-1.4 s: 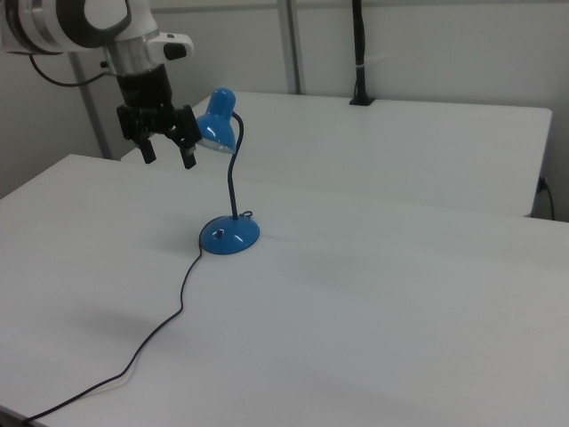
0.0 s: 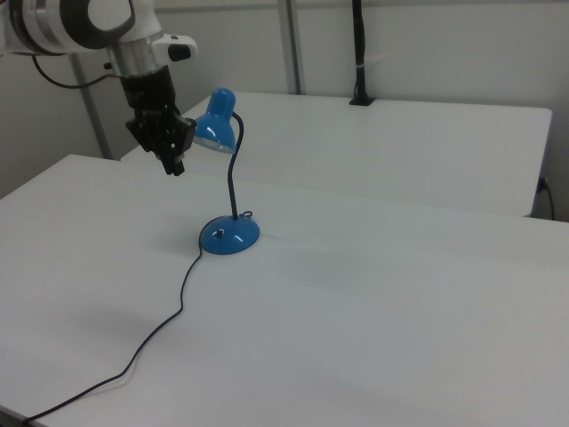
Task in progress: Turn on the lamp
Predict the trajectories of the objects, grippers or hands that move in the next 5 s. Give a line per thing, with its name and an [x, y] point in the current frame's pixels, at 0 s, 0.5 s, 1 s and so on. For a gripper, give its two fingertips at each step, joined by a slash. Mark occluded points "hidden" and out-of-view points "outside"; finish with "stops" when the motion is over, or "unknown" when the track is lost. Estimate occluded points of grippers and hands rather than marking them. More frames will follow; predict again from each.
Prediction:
gripper: [181, 173]/[172, 172] [178, 173]/[176, 173] [189, 192]/[188, 192] [201, 213]/[200, 213] [214, 224]/[213, 223] [216, 228]/[215, 228] [219, 229]/[218, 229] [220, 230]/[219, 230] [221, 230]/[220, 230] [222, 231]/[221, 231] [225, 230]/[224, 230]

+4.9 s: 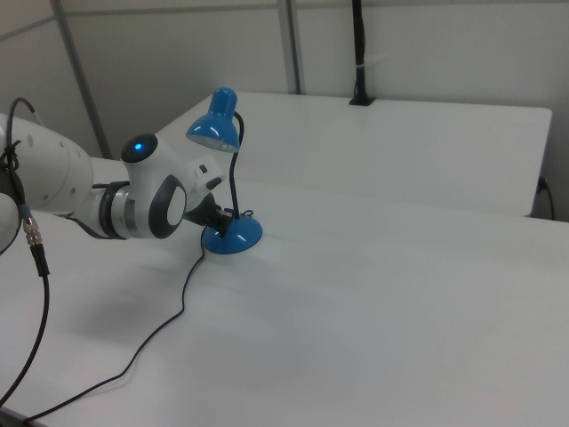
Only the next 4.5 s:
gripper: [225, 230]/[224, 230] [225, 230]/[224, 230] [226, 229]/[224, 229] [226, 228]/[225, 228] [227, 227]/[226, 227] [223, 232]/[222, 232] [196, 226]/[194, 226] [163, 201]/[159, 201] [171, 191]/[154, 189] [180, 186]/[144, 181]

